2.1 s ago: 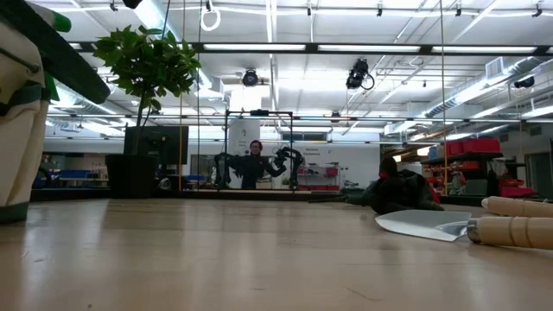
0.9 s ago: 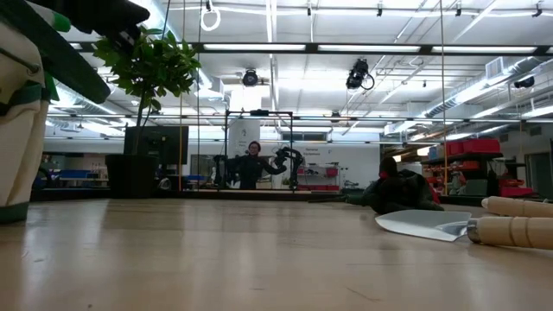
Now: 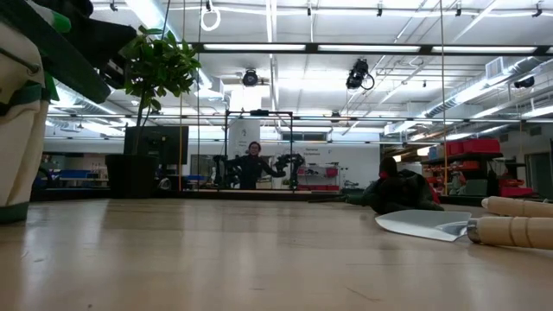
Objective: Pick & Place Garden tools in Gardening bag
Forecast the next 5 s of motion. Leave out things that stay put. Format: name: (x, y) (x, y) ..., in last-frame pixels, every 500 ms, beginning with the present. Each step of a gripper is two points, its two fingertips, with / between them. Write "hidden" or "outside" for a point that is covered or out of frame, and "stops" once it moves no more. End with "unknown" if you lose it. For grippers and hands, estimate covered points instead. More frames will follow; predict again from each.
robot's left gripper: (133, 32)/(133, 32) (131, 39)/(131, 39) (132, 70)/(132, 70) (133, 70)/(133, 70) (137, 77)/(134, 75) (137, 74)/(135, 72) (139, 51)/(138, 49) (137, 62)/(136, 61) (135, 74)/(135, 74) (135, 77)/(135, 77) (134, 80)/(134, 80)

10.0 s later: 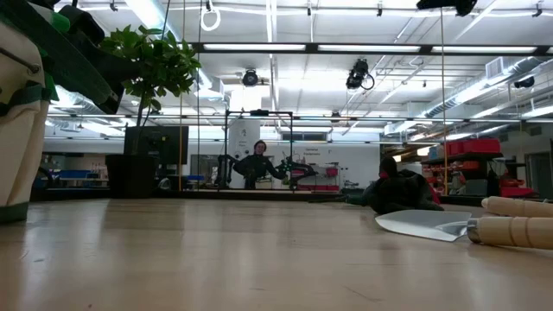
robot's right gripper: outside/(418, 7) outside/(405, 6) (397, 29)/(394, 36) (382, 83)/(378, 85) (369, 120)/(365, 122) (366, 155)/(360, 156) (374, 182)/(367, 180) (374, 198)/(367, 196) (372, 205)/(366, 203) (372, 205)/(366, 203) (373, 210)/(367, 208)

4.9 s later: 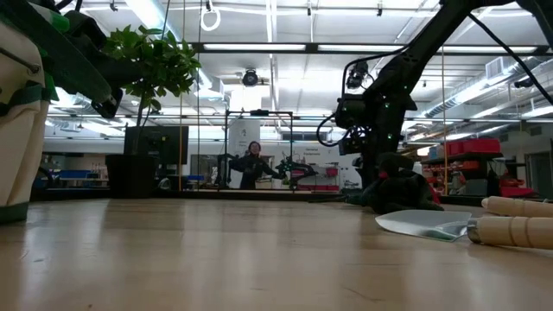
green pruning shears: (347, 200) (347, 200) (349, 200) (343, 149) (338, 98) (327, 41) (323, 7) hidden hidden hidden hidden
robot's left gripper: (140, 75)/(139, 74) (140, 75)/(139, 74) (140, 75)/(139, 74) (140, 75)/(139, 74) (140, 75)/(139, 74) (140, 75)/(139, 74) (140, 75)/(139, 74) (140, 75)/(139, 74) (140, 75)/(139, 74) (141, 46)/(140, 45) (143, 16)/(142, 15)
robot's right gripper: (373, 210)/(367, 208) (372, 210)/(369, 209) (371, 207)/(370, 207) (359, 172)/(358, 172) (339, 106)/(338, 106) (317, 19)/(317, 20) outside outside outside outside outside

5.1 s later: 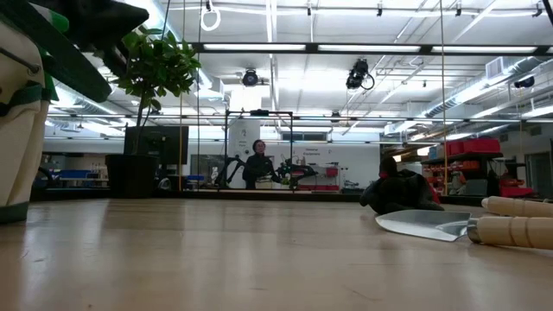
robot's left gripper: (147, 13)/(146, 12) outside outside outside outside outside outside outside outside outside outside

